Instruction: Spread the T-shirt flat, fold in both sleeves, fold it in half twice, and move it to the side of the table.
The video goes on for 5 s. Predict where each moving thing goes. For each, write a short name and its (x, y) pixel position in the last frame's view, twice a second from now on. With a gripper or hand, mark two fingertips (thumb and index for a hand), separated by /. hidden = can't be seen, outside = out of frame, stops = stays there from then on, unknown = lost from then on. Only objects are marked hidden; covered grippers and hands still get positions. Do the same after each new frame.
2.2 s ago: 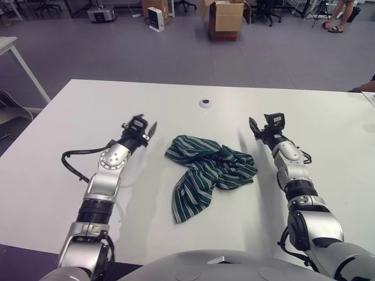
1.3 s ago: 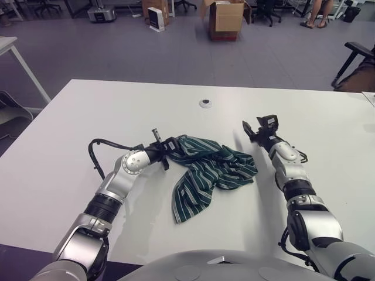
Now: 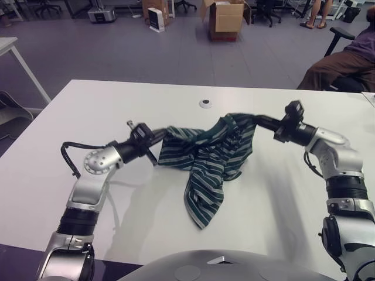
green striped T-shirt: (209, 157) (211, 109) (208, 88) (207, 110) (207, 133) (206, 152) (207, 156) (208, 160) (209, 170) stops
left gripper: (167, 129)/(168, 132) (128, 57)/(131, 61) (103, 12)/(107, 20) (117, 44)/(121, 51) (132, 77)/(134, 82) (144, 104)/(146, 108) (145, 107)/(152, 113) (146, 109)/(158, 118) (149, 135)/(150, 137) (137, 134)/(142, 135) (135, 134)/(141, 140)
right gripper: (254, 119)/(254, 117) (285, 45)/(288, 40) outside outside outside (259, 86)/(261, 80) (243, 126)/(247, 113) (226, 167)/(232, 146) (230, 213)/(226, 201) (229, 175)/(230, 165) (227, 140)/(232, 133)

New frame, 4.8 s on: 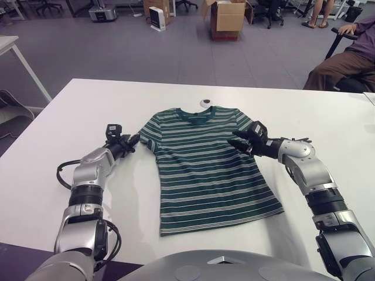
left gripper: (131, 135)/(140, 135) (139, 134)/(144, 149) (167, 121)/(168, 124) (178, 122)/(180, 125) (166, 114)/(175, 116) (158, 116)/(173, 119) (158, 117)/(175, 122) (165, 121)/(181, 126) (172, 126)/(186, 130) (178, 128)/(186, 132) (185, 131)/(186, 135)
right gripper: (227, 140)/(232, 132) (226, 140)/(231, 133) (226, 139)/(231, 132) (251, 129)/(259, 126) (258, 131)/(261, 129) (255, 131)/(257, 129) (251, 127)/(254, 125) (253, 127)/(256, 124) (254, 126)/(256, 123) (241, 119)/(244, 116) (229, 112)/(232, 109)

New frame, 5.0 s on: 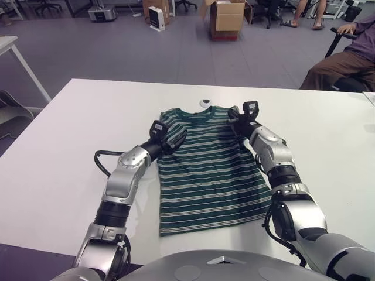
green striped T-shirt: (209, 174) (208, 174) (208, 175) (208, 176) (207, 176) (209, 170) (216, 155) (210, 162) (212, 167) (208, 172) (205, 177)
left gripper: (185, 131)/(186, 135) (186, 130)/(189, 140) (166, 166)/(160, 194) (158, 200)/(149, 229) (167, 216)/(164, 229) (170, 200)/(170, 203) (162, 135)/(162, 138) (163, 129)/(165, 132) (142, 105)/(153, 109) (144, 135)/(150, 145) (146, 164)/(146, 181)
right gripper: (229, 112)/(232, 109) (211, 128)/(215, 121) (253, 176)/(247, 159) (281, 205)/(271, 187) (273, 206)/(269, 198) (270, 184)/(269, 181) (273, 125)/(273, 122) (253, 127)/(255, 122) (215, 187)/(218, 169) (229, 195)/(229, 176) (243, 202)/(239, 183)

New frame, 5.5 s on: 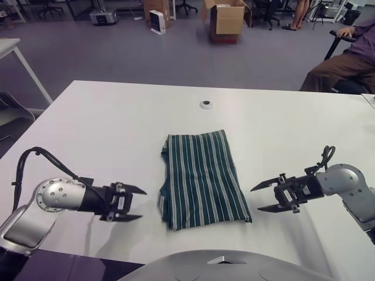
green striped T-shirt: (202, 181) (202, 181) (204, 183) (205, 184) (207, 186) (204, 181) (138, 147) (111, 134) stops
left gripper: (147, 194)/(143, 216) (171, 204)/(163, 224) (176, 194)/(169, 210) (175, 180)/(172, 190) (175, 165)/(175, 170) (188, 142)/(192, 152) (141, 141)/(145, 145) (123, 129)/(130, 131) (124, 110)/(137, 112) (126, 107)/(140, 109) (130, 107)/(145, 109)
right gripper: (257, 209)/(250, 190) (247, 214)/(238, 197) (245, 201)/(239, 187) (246, 182)/(243, 172) (247, 163)/(247, 158) (241, 162)/(244, 153) (250, 142)/(256, 137) (254, 125)/(263, 123) (257, 111)/(267, 111) (257, 109)/(267, 110) (254, 110)/(263, 110)
human hand: (352, 36)/(344, 36) (351, 36)/(343, 37) (351, 35)/(343, 36) (352, 34)/(344, 35) (353, 33)/(345, 34) (351, 32)/(343, 33) (352, 33)/(344, 34) (354, 35)/(345, 36) (355, 39)/(346, 40) (362, 45)/(353, 47) outside

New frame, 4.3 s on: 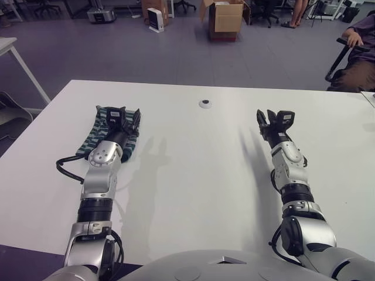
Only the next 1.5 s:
left gripper: (125, 107)/(139, 108) (128, 108)/(143, 109) (135, 105)/(148, 107) (131, 104)/(145, 105)
right gripper: (258, 109)/(268, 109) (256, 110)/(265, 110) (250, 109)/(259, 110) (249, 106)/(257, 108)

